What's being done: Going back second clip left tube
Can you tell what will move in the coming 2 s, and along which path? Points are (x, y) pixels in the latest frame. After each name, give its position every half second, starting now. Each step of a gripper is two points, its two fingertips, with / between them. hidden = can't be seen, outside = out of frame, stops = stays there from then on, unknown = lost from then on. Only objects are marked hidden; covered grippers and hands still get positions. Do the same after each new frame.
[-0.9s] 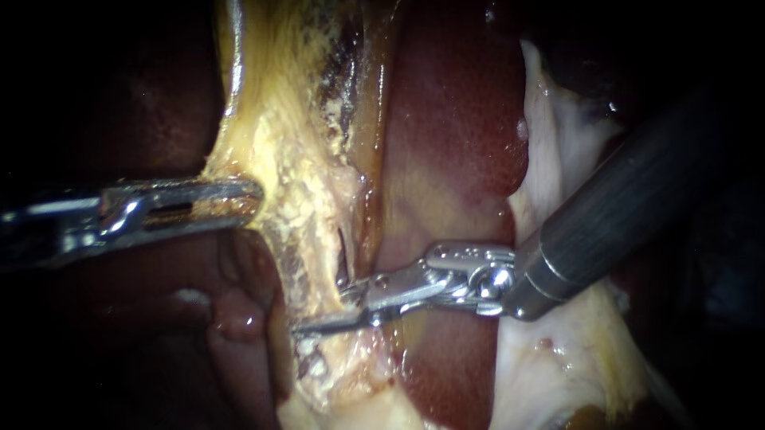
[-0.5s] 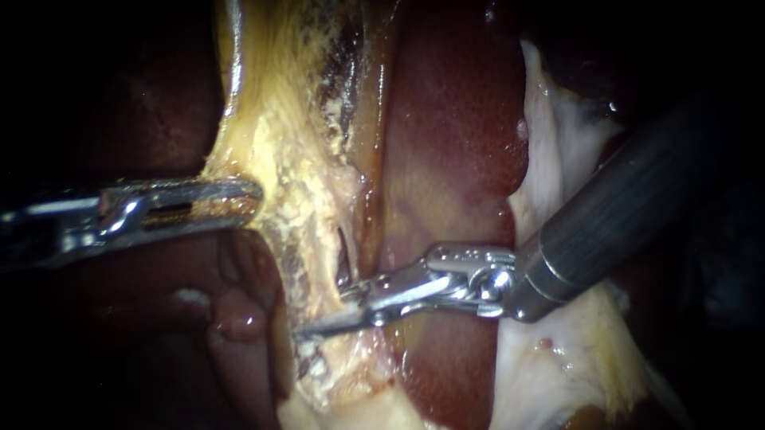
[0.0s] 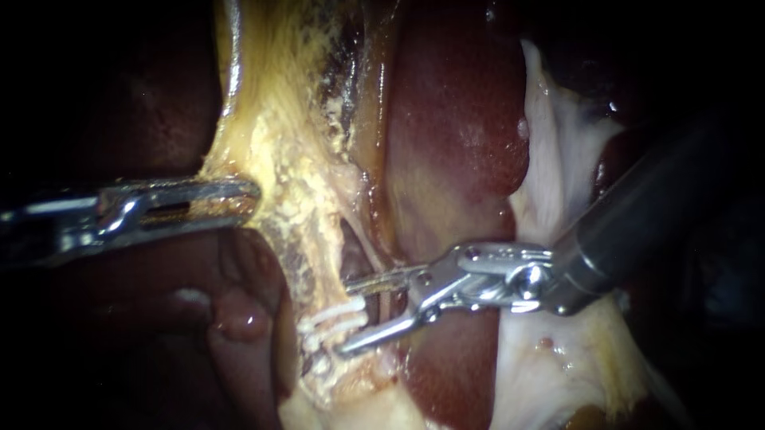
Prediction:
white surgical clip: (331, 313) (333, 313) (334, 313) (342, 314) (348, 314)
yellowish gallbladder with duct: (302, 165) (307, 165) (311, 165) (328, 165) (339, 165)
left gripper: (258, 188)/(251, 217) (263, 188)/(256, 216) (267, 189)/(261, 214) (301, 185)/(296, 209) (325, 183)/(322, 205)
right gripper: (325, 293)/(339, 351) (373, 255)/(386, 325) (422, 217)/(433, 298) (431, 206)/(440, 290) (430, 203)/(439, 288)

